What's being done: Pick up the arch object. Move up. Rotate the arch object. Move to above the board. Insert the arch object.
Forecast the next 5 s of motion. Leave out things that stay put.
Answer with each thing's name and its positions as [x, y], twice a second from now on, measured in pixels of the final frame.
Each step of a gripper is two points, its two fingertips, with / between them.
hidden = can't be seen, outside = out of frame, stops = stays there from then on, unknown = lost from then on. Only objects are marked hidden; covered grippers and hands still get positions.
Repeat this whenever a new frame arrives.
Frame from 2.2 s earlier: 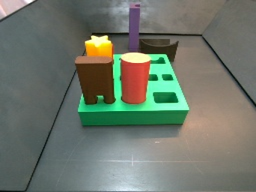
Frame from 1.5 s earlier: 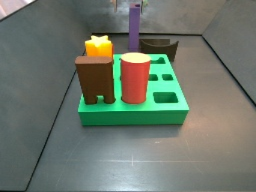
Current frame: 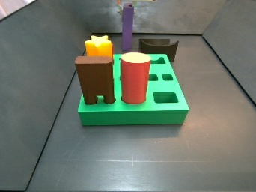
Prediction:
purple arch block: [128, 26] [122, 18] [117, 9] [114, 8] [114, 22] [116, 33] [116, 36] stops
gripper: [132, 21]/[122, 21] [133, 7]/[122, 7] outside outside [119, 14]/[107, 13] [125, 28]/[104, 27] [128, 14]/[101, 14] [127, 1]/[99, 1] [126, 2]/outside [123, 3]/outside [119, 4]/outside

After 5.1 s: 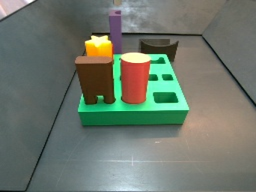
purple arch block: [116, 36] [116, 36] [116, 36] [118, 29] [121, 20] [124, 11] [127, 3] [128, 1] [128, 1] [127, 2] [125, 2]
gripper: [118, 4]/outside [113, 5]/outside [112, 12]/[113, 5] [113, 31]/[114, 21] [117, 20]/[117, 16] outside outside outside outside outside outside

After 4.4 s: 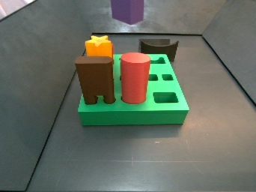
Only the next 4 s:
purple arch block: [128, 2] [125, 2] [121, 2] [123, 3] [137, 9] [151, 24] [155, 36] [154, 43] [154, 49]
gripper: outside outside outside outside outside [161, 14]/[146, 13] [172, 25]/[158, 25] [165, 30]/[150, 30] [163, 42]/[149, 43]

